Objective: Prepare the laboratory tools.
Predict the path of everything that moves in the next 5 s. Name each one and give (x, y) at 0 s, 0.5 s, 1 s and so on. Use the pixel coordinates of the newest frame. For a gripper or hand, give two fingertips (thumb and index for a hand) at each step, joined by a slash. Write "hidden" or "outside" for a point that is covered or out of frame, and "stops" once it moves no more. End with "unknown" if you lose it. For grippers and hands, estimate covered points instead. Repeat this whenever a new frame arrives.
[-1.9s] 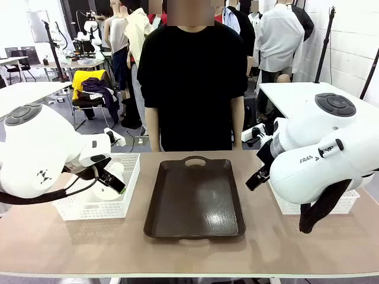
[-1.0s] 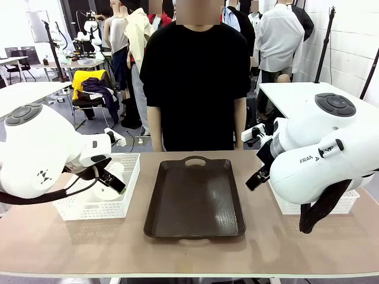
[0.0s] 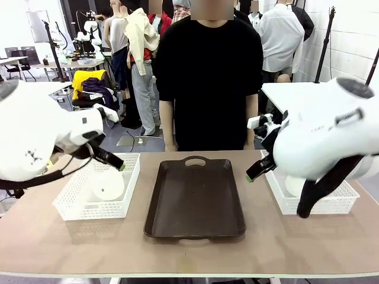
hand on the left: (176, 153)/(174, 163) (179, 153)/(176, 163) (180, 153)/(177, 163) (179, 153)/(176, 163) (181, 153)/(178, 163) (184, 153)/(181, 163) stops
hand on the right: (245, 153)/(248, 162) (247, 153)/(251, 162) (248, 153)/(251, 162) (248, 153)/(251, 163) (256, 153)/(262, 162) (293, 135)/(301, 134) (291, 124)/(295, 134) (284, 126)/(288, 140) (282, 126)/(286, 140) (281, 124)/(285, 139) (282, 123)/(287, 137)
robot's left gripper: (123, 168)/(102, 159) (116, 132)/(101, 140) (92, 119)/(89, 139) (71, 126)/(74, 151) (62, 138)/(67, 164) (64, 139)/(70, 165) stops
robot's right gripper: (270, 168)/(249, 178) (283, 148)/(266, 144) (293, 158)/(284, 143) (307, 157)/(302, 138) (306, 155)/(304, 134) (305, 156)/(302, 136) (305, 156)/(302, 136) (305, 156)/(302, 136) (305, 156)/(302, 136) (332, 138)/(320, 122) (342, 133)/(314, 131)

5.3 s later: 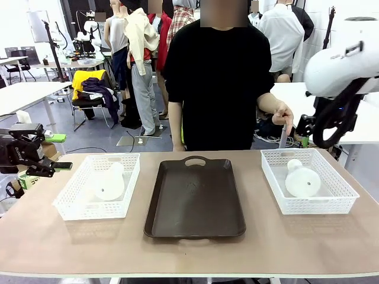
hand on the left: (184, 153)/(181, 163) (185, 153)/(182, 163) (186, 154)/(183, 163) (187, 154)/(183, 163) (187, 154)/(183, 163) (187, 154)/(183, 163) (186, 154)/(183, 163) (185, 154)/(182, 163) (185, 154)/(182, 163) (185, 153)/(182, 163) (188, 144)/(185, 151)
hand on the right: (283, 122)/(288, 136) (282, 123)/(287, 136) (281, 124)/(287, 136) (274, 132)/(279, 144) (263, 146)/(267, 156) (255, 151)/(258, 161) (257, 152)/(260, 162) (255, 153)/(258, 162) stops
robot's right gripper: (333, 143)/(304, 145) (319, 152)/(292, 151) (313, 163)/(287, 160) (310, 169)/(284, 166) (311, 169)/(286, 166) (307, 171)/(286, 169) (304, 171)/(291, 170) stops

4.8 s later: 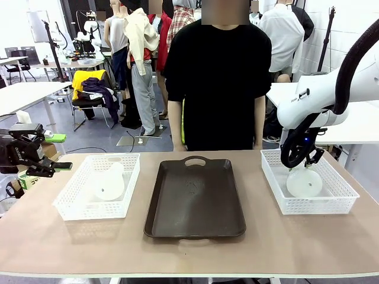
translucent white conical flask: (303, 179) (303, 179) (307, 174) (320, 160) (328, 155) (314, 154) (274, 153) (235, 151) (212, 160) (208, 168) (208, 168)
hand on the left: (185, 153)/(182, 162) (192, 131)/(190, 135) (189, 127)/(182, 130) (191, 137)/(185, 147) (189, 143)/(187, 154) (184, 137)/(179, 144) (173, 125)/(165, 121) (163, 114)/(151, 98) (168, 98)/(149, 75) (173, 93)/(150, 68) (172, 94)/(151, 68)
robot's right gripper: (305, 172)/(292, 170) (305, 172)/(292, 170) (308, 167)/(294, 165) (322, 148)/(307, 147) (326, 141)/(310, 141) (327, 141)/(311, 141) (295, 128)/(280, 128) (231, 129)/(216, 130) (205, 144)/(192, 146) (203, 152)/(190, 153) (203, 152)/(189, 154)

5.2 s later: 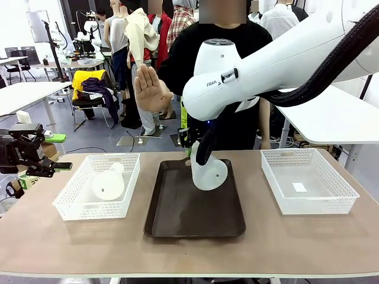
translucent white conical flask: (208, 168) (208, 168) (208, 168) (208, 168) (208, 168) (208, 168) (207, 165) (194, 152) (181, 131) (183, 131) (185, 138)
hand on the left: (172, 93)/(151, 67) (157, 93)/(137, 90) (141, 92)/(123, 113) (150, 103)/(121, 118) (160, 113)/(124, 124) (171, 119)/(150, 129) (181, 133)/(175, 142) (178, 149)/(175, 157) (170, 152)/(165, 161) (167, 152)/(162, 161) (166, 153)/(162, 162)
hand on the right: (261, 151)/(265, 161) (259, 151)/(263, 161) (257, 151)/(261, 160) (256, 151)/(260, 160) (255, 151)/(259, 160) (254, 151)/(258, 160) (251, 151)/(255, 160) (244, 151)/(248, 160) (239, 151)/(242, 160) (236, 151)/(239, 160) (235, 146)/(238, 155)
robot's right gripper: (203, 152)/(189, 154) (203, 152)/(189, 154) (203, 152)/(189, 154) (203, 152)/(189, 154) (203, 152)/(189, 154) (203, 152)/(189, 154) (203, 151)/(190, 153) (192, 134)/(181, 136) (167, 103)/(157, 103) (181, 116)/(173, 117) (182, 116)/(174, 117)

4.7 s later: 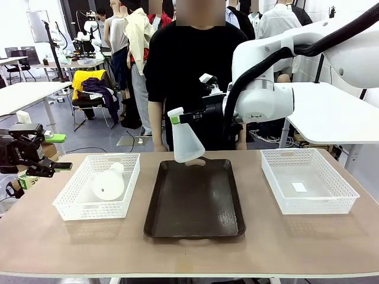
translucent white conical flask: (185, 138) (185, 138) (183, 146) (180, 156) (185, 157) (186, 160) (185, 164) stops
hand on the right: (236, 151)/(239, 160) (235, 143)/(237, 151) outside outside outside outside outside outside outside outside outside
robot's right gripper: (181, 119)/(174, 120) (180, 119)/(173, 120) (176, 127)/(172, 133) (176, 136)/(173, 142) (183, 139)/(180, 144) (182, 142)/(180, 147) (182, 143)/(180, 150) (189, 146)/(185, 158) (194, 145)/(190, 157) stops

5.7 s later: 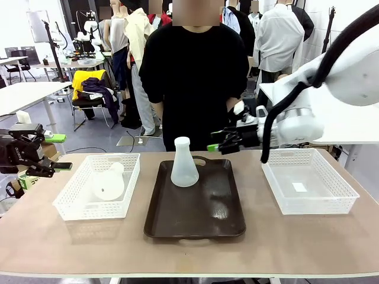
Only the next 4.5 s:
hand on the left: outside outside (168, 149)/(160, 160) (156, 144)/(145, 154) (140, 137)/(123, 146) (138, 136)/(120, 145) (139, 135)/(122, 145) (140, 136)/(124, 146) stops
hand on the right: outside outside (232, 148)/(234, 157) (239, 148)/(241, 157) (248, 149)/(250, 158) (251, 150)/(252, 160) stops
robot's left gripper: (64, 140)/(71, 166) (65, 140)/(71, 166) (65, 140)/(71, 166) (65, 140)/(71, 166) (65, 140)/(71, 166) (65, 140)/(71, 166) (73, 138)/(73, 161) (97, 138)/(75, 148) (107, 149)/(81, 156) (117, 158)/(94, 162)
robot's right gripper: (215, 136)/(211, 147) (262, 124)/(253, 132) (275, 123)/(264, 130) stops

